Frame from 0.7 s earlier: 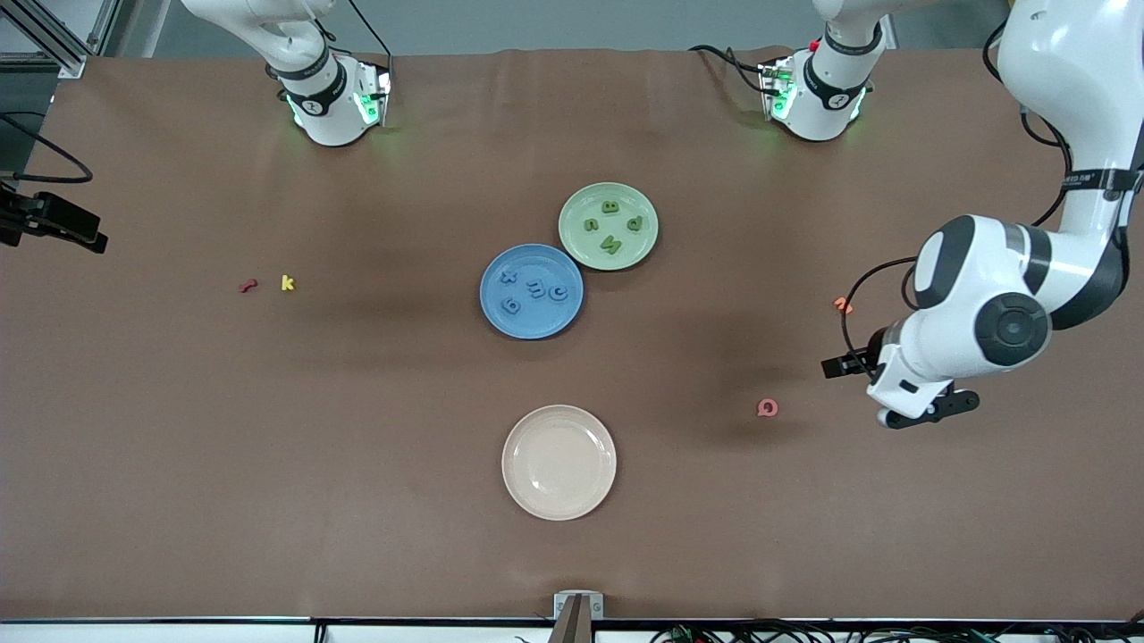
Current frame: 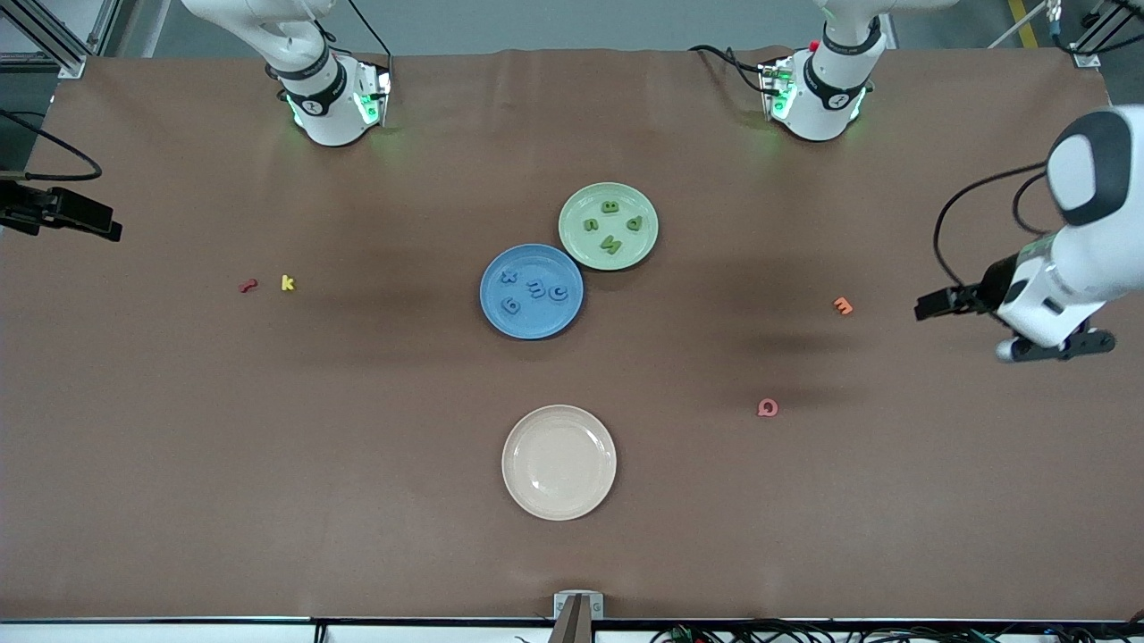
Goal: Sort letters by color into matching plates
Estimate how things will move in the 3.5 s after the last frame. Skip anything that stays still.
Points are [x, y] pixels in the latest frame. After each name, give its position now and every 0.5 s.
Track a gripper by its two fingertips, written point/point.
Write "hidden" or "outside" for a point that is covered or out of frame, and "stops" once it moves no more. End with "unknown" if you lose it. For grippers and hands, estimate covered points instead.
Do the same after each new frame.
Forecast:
robot's left gripper: [918, 318]/[973, 311] [964, 232]/[1026, 227] [984, 197]/[1051, 191] [989, 195]/[1062, 191] [997, 242]/[1072, 239] stops
robot's right gripper: [44, 229]/[118, 234] [32, 214]/[106, 220] [18, 199]/[95, 205] [24, 204]/[99, 209] [33, 197]/[107, 201] [35, 203]/[110, 204] [44, 204]/[117, 203] [46, 200]/[118, 199]

